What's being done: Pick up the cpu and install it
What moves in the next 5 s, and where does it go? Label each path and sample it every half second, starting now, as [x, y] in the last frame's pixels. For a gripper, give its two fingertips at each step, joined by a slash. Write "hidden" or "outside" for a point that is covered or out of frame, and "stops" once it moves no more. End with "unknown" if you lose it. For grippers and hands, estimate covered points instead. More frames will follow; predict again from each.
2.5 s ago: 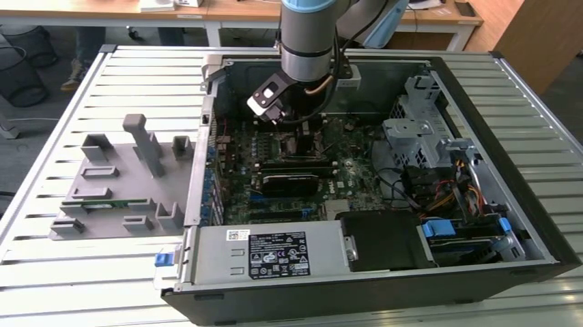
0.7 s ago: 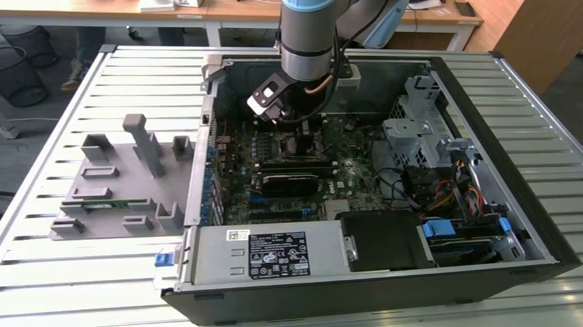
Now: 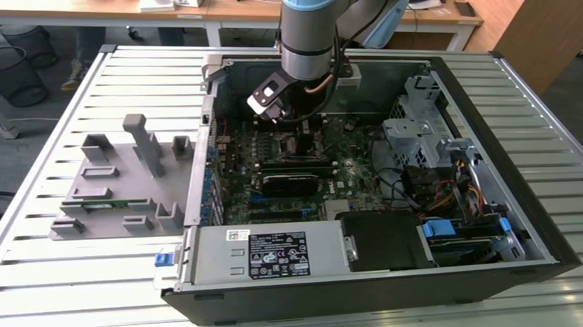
gripper: [300, 157]/[298, 139] [300, 155]/[298, 137] [300, 150]/[299, 139] [300, 145]/[299, 141] [300, 143]/[300, 140] [300, 141]/[300, 139] [300, 139]/[300, 137] [301, 134]/[300, 132] [301, 126]/[301, 124] [302, 118]/[302, 116] [303, 121]/[302, 119]

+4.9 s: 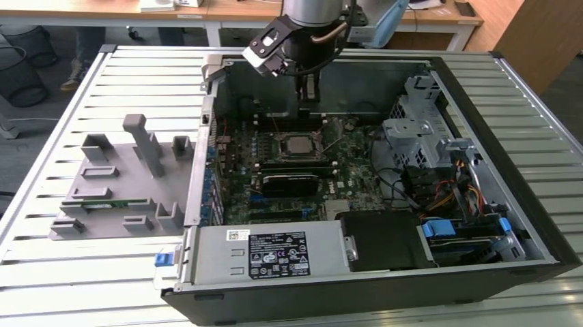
gripper: [303, 120]/[302, 118] [304, 124]/[304, 122] [315, 124]/[314, 122] [319, 125]/[318, 123] [320, 126]/[319, 124] [326, 127]/[326, 125] [331, 127]/[330, 125] [336, 127]/[335, 125] [340, 127]/[339, 125] [343, 126]/[342, 124] [346, 126]/[346, 124]

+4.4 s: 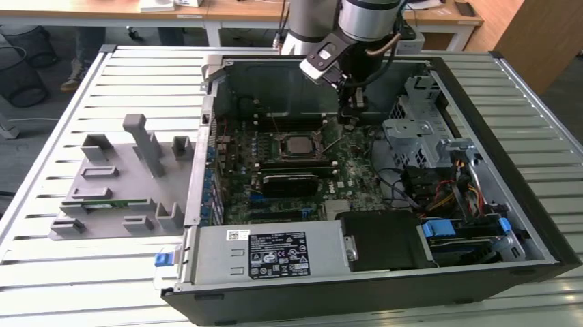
metal CPU socket cover frame: [332, 134] [332, 134] [332, 134] [331, 134] [331, 134] [331, 134] [331, 134] [329, 133] [326, 132] [323, 132] [320, 131]
gripper: [342, 126]/[341, 124] [346, 126]/[346, 123] [347, 126]/[347, 124] [348, 128]/[348, 126] [348, 131]/[347, 129] [346, 132]/[346, 130] [344, 131]/[343, 129] [341, 131]/[340, 128] [338, 131]/[337, 129] [335, 132]/[334, 130] [332, 133]/[331, 131]

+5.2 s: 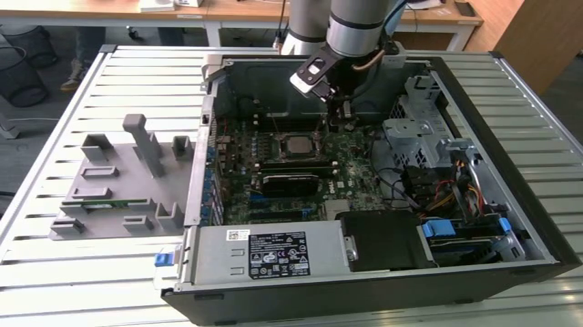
metal CPU socket cover frame: [319, 131] [316, 131] [313, 132] [310, 133] [307, 135] [305, 137] [302, 139] [300, 141] stops
gripper: [331, 134]/[330, 132] [327, 136]/[327, 133] [323, 137]/[322, 135] [318, 139]/[318, 137] [308, 141]/[308, 139] [300, 141]/[300, 139] [293, 141]/[293, 139] [290, 142]/[289, 140] [288, 144]/[288, 142] stops

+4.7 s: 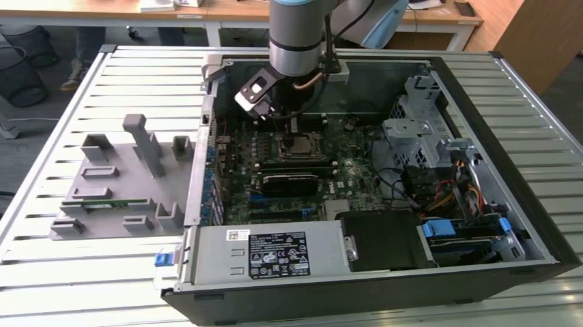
gripper: [288, 147]/[287, 144] [288, 147]/[287, 145] [290, 147]/[290, 145] [291, 145]/[290, 143] [291, 141]/[291, 139] [293, 141]/[293, 139] [297, 141]/[297, 139] [299, 141]/[299, 139] stops

